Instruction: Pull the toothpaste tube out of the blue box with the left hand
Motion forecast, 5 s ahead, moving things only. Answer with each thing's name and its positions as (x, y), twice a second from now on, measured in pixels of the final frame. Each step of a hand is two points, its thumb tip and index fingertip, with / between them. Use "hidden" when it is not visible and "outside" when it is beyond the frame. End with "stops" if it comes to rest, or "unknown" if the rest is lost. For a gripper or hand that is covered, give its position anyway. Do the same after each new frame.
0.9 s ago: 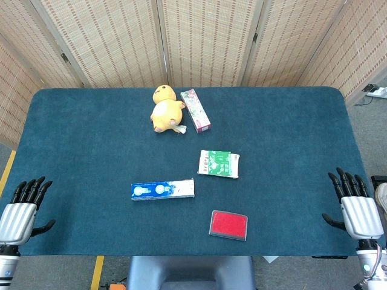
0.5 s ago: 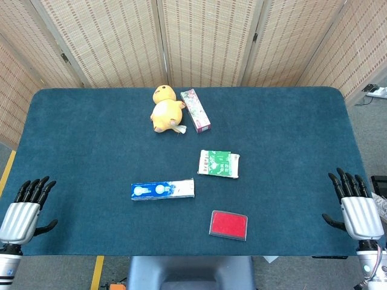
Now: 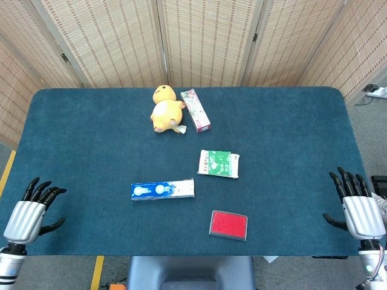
blue toothpaste box: (163, 190) (163, 190) (163, 190) (163, 190) (163, 190) (163, 190) (162, 190) (157, 189) (148, 179) (125, 159) (130, 167)
left hand: (65, 219)/(66, 190) (80, 220)/(84, 191) (101, 209)/(104, 180) (123, 203)/(125, 174) (133, 204)/(135, 176) (139, 202)/(139, 180) (136, 199)/(139, 179) (132, 194)/(138, 173) (127, 181)/(135, 160) (108, 162)/(112, 143) (98, 173)/(106, 147)
right hand: (323, 214)/(330, 172) (324, 213)/(331, 170) (327, 213)/(335, 170) (343, 208)/(360, 166) (353, 207)/(376, 164) (356, 209)/(381, 165) (353, 209)/(377, 166) (349, 210)/(370, 167) (345, 212)/(363, 169) stops

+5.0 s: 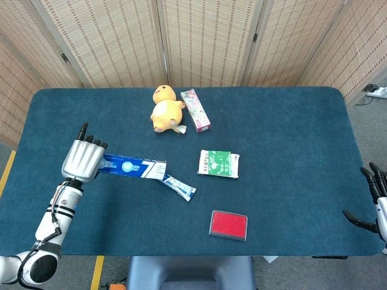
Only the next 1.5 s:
blue toothpaste box: (130, 167) (141, 185) (148, 196) (148, 196)
left hand: (98, 173)/(106, 147) (109, 192)/(117, 159) (111, 205)/(119, 166) (104, 207)/(112, 166)
right hand: (343, 211)/(361, 168) (343, 211)/(360, 168) (340, 211)/(356, 168) (337, 211)/(350, 169)

